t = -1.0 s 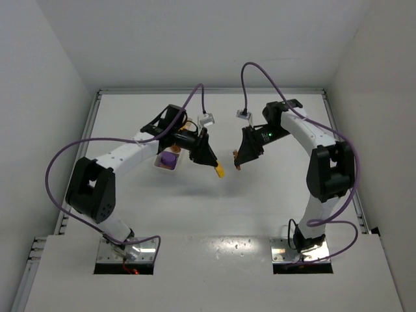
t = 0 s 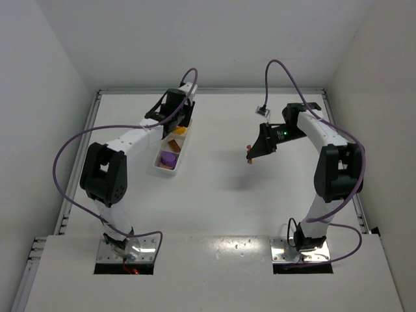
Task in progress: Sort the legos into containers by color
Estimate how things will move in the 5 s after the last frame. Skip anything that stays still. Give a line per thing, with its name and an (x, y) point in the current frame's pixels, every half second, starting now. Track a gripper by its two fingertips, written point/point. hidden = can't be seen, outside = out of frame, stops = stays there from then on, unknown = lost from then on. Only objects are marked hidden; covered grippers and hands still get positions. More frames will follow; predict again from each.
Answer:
brown flat lego piece: (249, 154) (249, 154) (249, 154) (249, 154) (217, 135) (185, 127) (173, 132) (173, 136) (173, 141) (173, 147) (173, 147)
robot's left gripper: (181, 115)/(187, 118) (178, 118)/(184, 120) (181, 122)/(188, 124) (178, 122)/(194, 126) (126, 90)/(147, 87) (110, 116)/(133, 112) (110, 117)/(133, 114) (112, 123)/(133, 120) (114, 127)/(134, 124) (119, 127)/(140, 125) (129, 134)/(150, 136)
robot's right gripper: (247, 157)/(247, 157) (247, 157)/(247, 157) (247, 157)/(247, 157) (247, 157)/(247, 157) (218, 143)/(219, 141) (179, 131)/(183, 128) (170, 132)/(174, 130) (171, 137)/(175, 134) (170, 140)/(177, 136) (176, 134)/(186, 127) (258, 124)/(273, 118)

